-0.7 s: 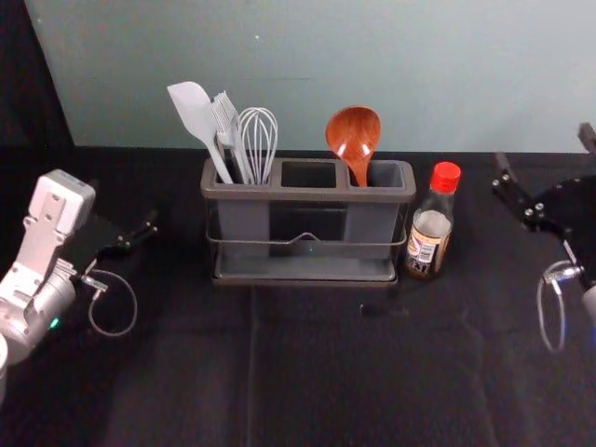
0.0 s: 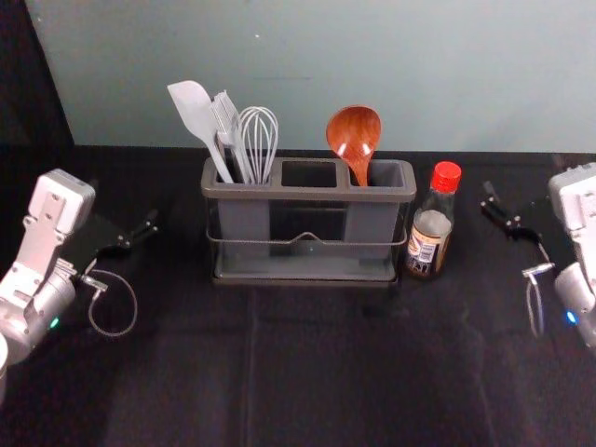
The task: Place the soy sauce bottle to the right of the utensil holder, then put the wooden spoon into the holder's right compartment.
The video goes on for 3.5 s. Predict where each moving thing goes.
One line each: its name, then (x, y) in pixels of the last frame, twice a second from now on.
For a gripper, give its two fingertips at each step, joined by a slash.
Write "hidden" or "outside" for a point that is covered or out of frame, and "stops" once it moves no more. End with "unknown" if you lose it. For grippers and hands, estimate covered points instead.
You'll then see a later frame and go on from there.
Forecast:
robot's right gripper: (487, 188)/(550, 161) (471, 188)/(531, 162) stops

